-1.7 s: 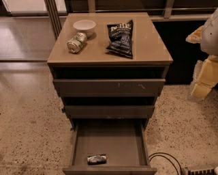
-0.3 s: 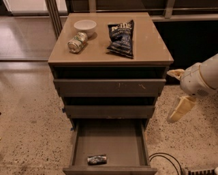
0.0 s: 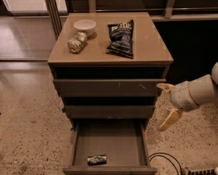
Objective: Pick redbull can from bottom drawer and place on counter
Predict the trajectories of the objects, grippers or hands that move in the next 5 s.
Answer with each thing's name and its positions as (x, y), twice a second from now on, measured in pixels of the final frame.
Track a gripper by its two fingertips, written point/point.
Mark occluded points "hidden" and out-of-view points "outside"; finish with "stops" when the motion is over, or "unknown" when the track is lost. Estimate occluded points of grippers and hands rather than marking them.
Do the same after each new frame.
robot gripper: (157, 85)/(159, 130) (145, 101)/(148, 142) (138, 110)/(140, 149) (133, 115)/(134, 152) (129, 121)/(127, 156) (121, 126)/(117, 158) (117, 127)/(112, 156) (116, 127)/(112, 156) (114, 127)/(111, 154) (113, 129)/(111, 155) (110, 132)/(109, 158)

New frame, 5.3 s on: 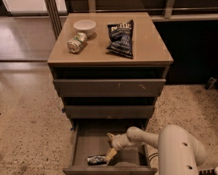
blue and silver Red Bull can: (97, 160) (97, 160) (97, 160) (97, 160) (97, 160) (95, 157) (93, 153) (85, 155) (89, 157) stops
robot gripper: (108, 134)/(106, 160) (105, 136)/(103, 162) (105, 138)/(101, 163) (104, 139)/(100, 164) (104, 140)/(99, 163) (103, 142)/(99, 158) (101, 144)/(99, 154) (99, 153)/(99, 155) (100, 153)/(100, 155) (102, 152)/(101, 155) (104, 147)/(102, 160)

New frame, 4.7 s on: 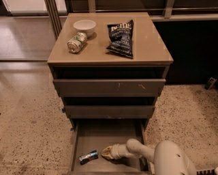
blue and silver Red Bull can: (89, 157) (89, 157) (89, 157) (89, 157) (89, 157) (89, 157) (90, 155) (93, 153) (98, 150) (104, 145) (109, 140)
robot gripper: (102, 152)/(102, 155) (105, 144)/(102, 162) (105, 140)/(101, 165) (103, 140)/(100, 166) (98, 140)/(96, 167) (92, 146)/(91, 161) (92, 147)/(91, 158) (95, 146)/(94, 157) (101, 143)/(101, 153) (107, 139)/(107, 149) (111, 133)/(112, 144)

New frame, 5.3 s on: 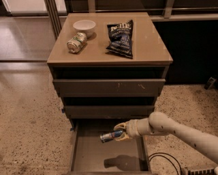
blue and silver Red Bull can: (112, 136) (116, 128) (120, 118) (120, 118) (124, 110) (132, 95) (140, 76) (141, 73) (141, 66) (148, 59) (154, 52)
robot gripper: (114, 128)/(115, 139) (119, 120)/(120, 131) (123, 110)/(123, 122) (124, 109)/(123, 122) (128, 101)/(128, 114) (134, 85)/(135, 99) (142, 65)/(144, 81) (143, 62)/(145, 78) (144, 56)/(145, 70) (151, 50)/(152, 64) (159, 43)/(158, 58)

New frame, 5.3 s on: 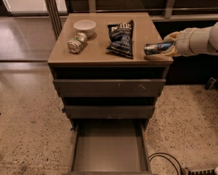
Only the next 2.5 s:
blue and silver Red Bull can: (159, 48) (155, 47) (151, 46) (148, 45) (147, 44) (148, 43)
robot gripper: (164, 39)/(162, 54) (161, 39)/(157, 52) (158, 39)/(152, 51) (155, 38)/(149, 50) (153, 37)/(147, 49) (157, 29)/(146, 52)

